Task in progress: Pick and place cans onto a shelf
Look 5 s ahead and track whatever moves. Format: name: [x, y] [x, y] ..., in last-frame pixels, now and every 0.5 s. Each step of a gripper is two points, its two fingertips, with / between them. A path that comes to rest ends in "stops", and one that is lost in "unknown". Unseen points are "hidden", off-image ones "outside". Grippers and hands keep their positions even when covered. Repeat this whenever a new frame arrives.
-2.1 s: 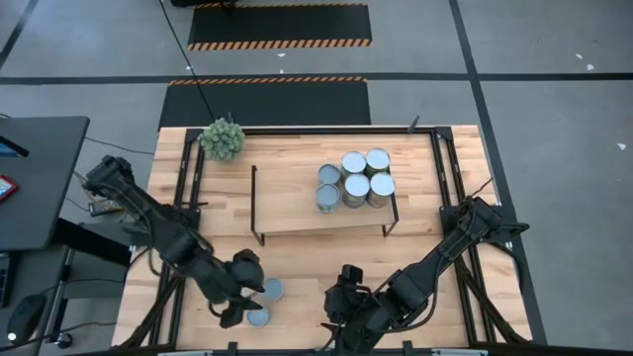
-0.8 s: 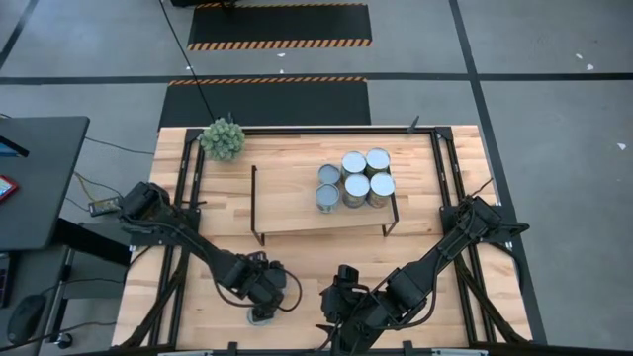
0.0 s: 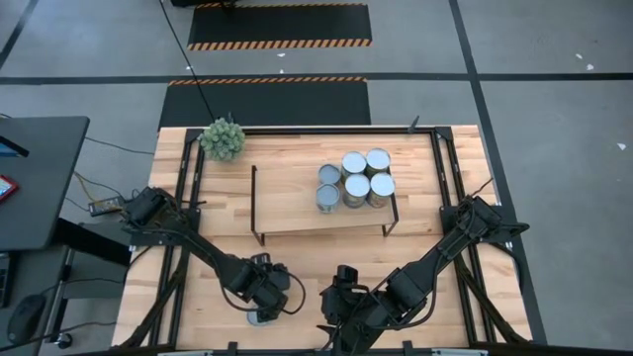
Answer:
short tin can: [278, 283] [279, 277] [284, 248] [292, 214] [296, 206] [298, 204] [297, 204] [295, 203] [299, 202] [305, 202] [308, 202]
robot's left gripper: [273, 281]/[276, 301] [284, 284]/[279, 306] [289, 240]/[279, 261] [298, 203]/[287, 221] [301, 197]/[289, 214] [301, 189]/[288, 210] [300, 190]/[290, 213] [297, 184]/[288, 208] [288, 177]/[280, 201] [298, 174]/[293, 199] [304, 174]/[299, 199]
robot's right gripper: [318, 326]/[321, 295] [332, 328]/[334, 297] [351, 304]/[355, 273] [345, 294]/[351, 264] [344, 295]/[351, 265] [340, 295]/[348, 265] [340, 295]/[348, 265] [341, 295]/[347, 265] [335, 292]/[342, 262] stops

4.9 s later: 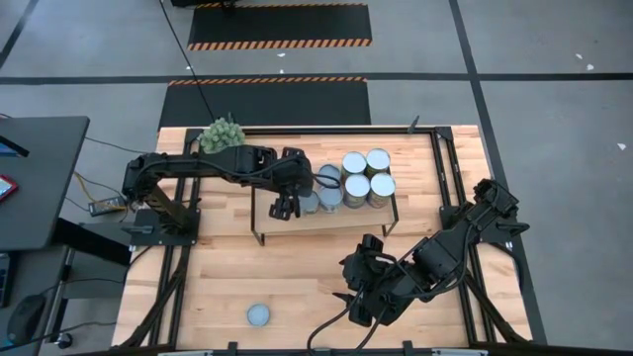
short tin can: [258, 314] [258, 314] [258, 314] [258, 314] [258, 314] [258, 314] [258, 314] [262, 315] [267, 316] [273, 315] [275, 309]
robot's left gripper: [304, 174]/[299, 199] [297, 179]/[292, 205] [266, 257]/[256, 280] [242, 302]/[236, 326] [230, 310]/[225, 334] [225, 312]/[221, 336] [247, 308]/[244, 333] [251, 306]/[251, 330] [266, 310]/[267, 333] [270, 308]/[272, 329] [273, 304]/[275, 325]

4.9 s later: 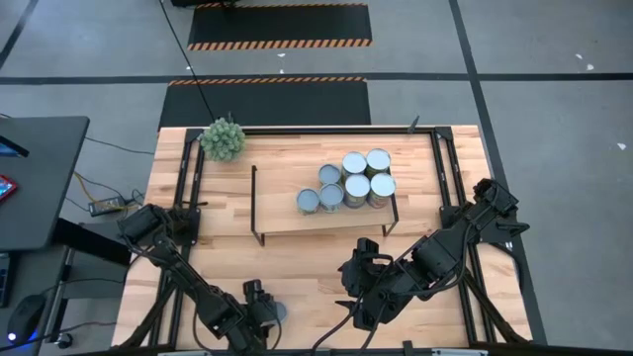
short tin can: [275, 312] [276, 297] [277, 282] [279, 238] [280, 189] [289, 178] [297, 182] [305, 180] stops
robot's left gripper: [272, 305]/[274, 326] [272, 298]/[275, 319] [272, 278]/[275, 300] [276, 233]/[279, 253] [275, 182]/[279, 201] [285, 169]/[287, 186] [294, 173]/[291, 191] [303, 169]/[301, 187] [302, 172]/[300, 192] [298, 167]/[296, 191] [285, 159]/[289, 183]
robot's right gripper: [337, 302]/[339, 271] [337, 302]/[340, 271] [339, 301]/[341, 270] [339, 295]/[342, 264] [338, 290]/[342, 260] [334, 286]/[339, 256] [334, 286]/[339, 256] [332, 286]/[338, 256] [332, 286]/[338, 256] [331, 284]/[337, 254] [337, 276]/[343, 246]

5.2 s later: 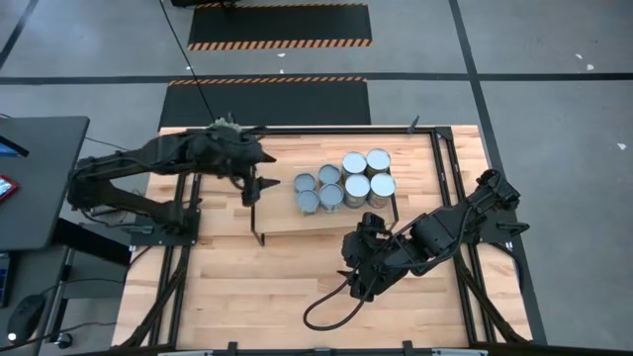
robot's left gripper: [276, 161]/[280, 181] [266, 185]/[267, 199] [252, 181]/[253, 190] [240, 176]/[240, 183] [235, 176]/[234, 182] [240, 183]/[238, 188] [245, 184]/[245, 187] [244, 183]/[245, 185] [246, 193]/[247, 196] stops
robot's right gripper: [339, 272]/[345, 243] [345, 265]/[352, 237] [354, 243]/[363, 219] [366, 220]/[375, 200] [381, 196]/[390, 184] [393, 175]/[400, 171] [396, 181]/[399, 179] [405, 179]/[405, 177] [407, 175]/[409, 172] [405, 181]/[406, 179] [406, 179]/[407, 177]

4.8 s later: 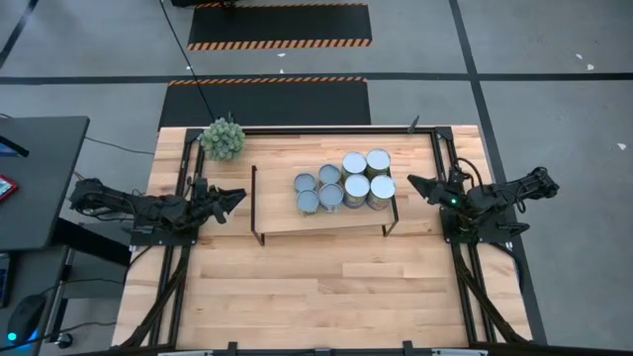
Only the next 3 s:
robot's right gripper: [407, 176]/[409, 175] [404, 183]/[405, 180] [401, 190]/[405, 181] stops

